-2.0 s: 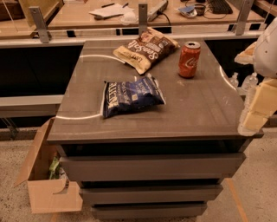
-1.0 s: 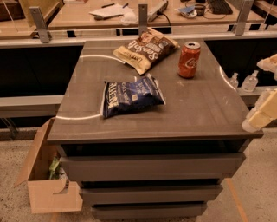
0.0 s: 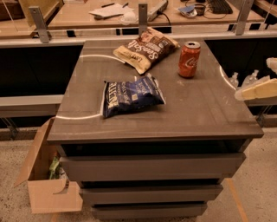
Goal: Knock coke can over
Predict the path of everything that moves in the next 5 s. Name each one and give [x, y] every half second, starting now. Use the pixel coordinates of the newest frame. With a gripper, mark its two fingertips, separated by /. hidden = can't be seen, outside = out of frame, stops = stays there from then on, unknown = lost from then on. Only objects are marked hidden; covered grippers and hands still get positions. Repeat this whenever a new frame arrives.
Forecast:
red coke can: [189, 60] [189, 60] [189, 60] [189, 60] [189, 60] [189, 60] [189, 60] [186, 59] [184, 59] [179, 51] [177, 52]
robot gripper: [237, 95]/[268, 62] [227, 92]/[257, 64] [226, 93]/[257, 66] [213, 91]/[240, 63] [201, 88]/[227, 60] [190, 84]/[217, 55] [180, 80]/[206, 51] [178, 71]/[198, 51] [176, 62]/[189, 50] [172, 58]/[182, 39] [172, 62]/[180, 39]

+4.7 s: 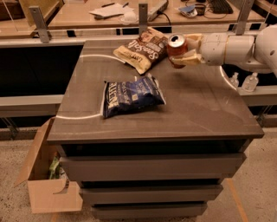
red coke can: [177, 51] [177, 52] [178, 53] [179, 53] [183, 52] [185, 53] [184, 56] [182, 61] [180, 64] [178, 67] [168, 77]
robot gripper: [172, 60]/[180, 39] [173, 63]/[179, 39] [175, 65]/[179, 39] [177, 65]/[178, 39] [183, 65]/[180, 40] [187, 64]/[180, 41] [186, 67]/[176, 45] [185, 71]/[173, 50] [184, 74]/[171, 54] [183, 77]/[168, 54] [194, 89]/[166, 39]

